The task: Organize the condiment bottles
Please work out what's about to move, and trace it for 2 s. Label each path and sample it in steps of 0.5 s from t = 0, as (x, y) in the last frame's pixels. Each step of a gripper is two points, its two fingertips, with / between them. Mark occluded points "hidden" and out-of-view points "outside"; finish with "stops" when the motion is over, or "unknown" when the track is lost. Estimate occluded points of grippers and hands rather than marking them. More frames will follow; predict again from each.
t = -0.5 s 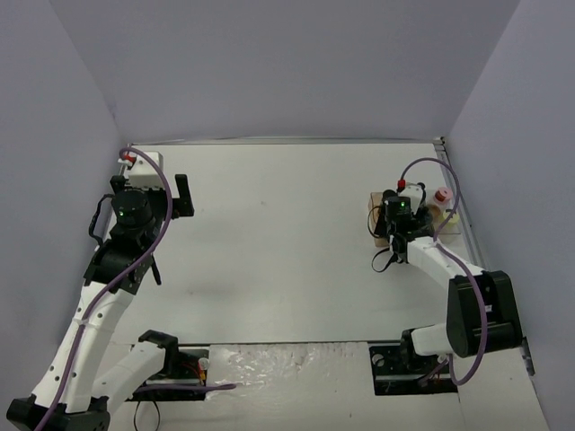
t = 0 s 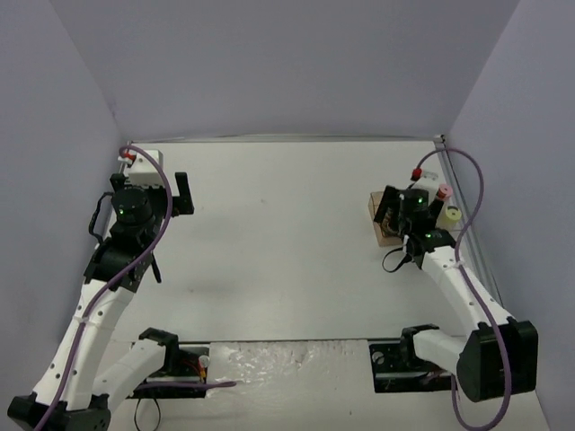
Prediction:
right gripper: (387, 189)/(439, 201) (439, 186)/(487, 199) (451, 218)/(503, 231) (446, 224)/(497, 236) (444, 227)/(494, 239)

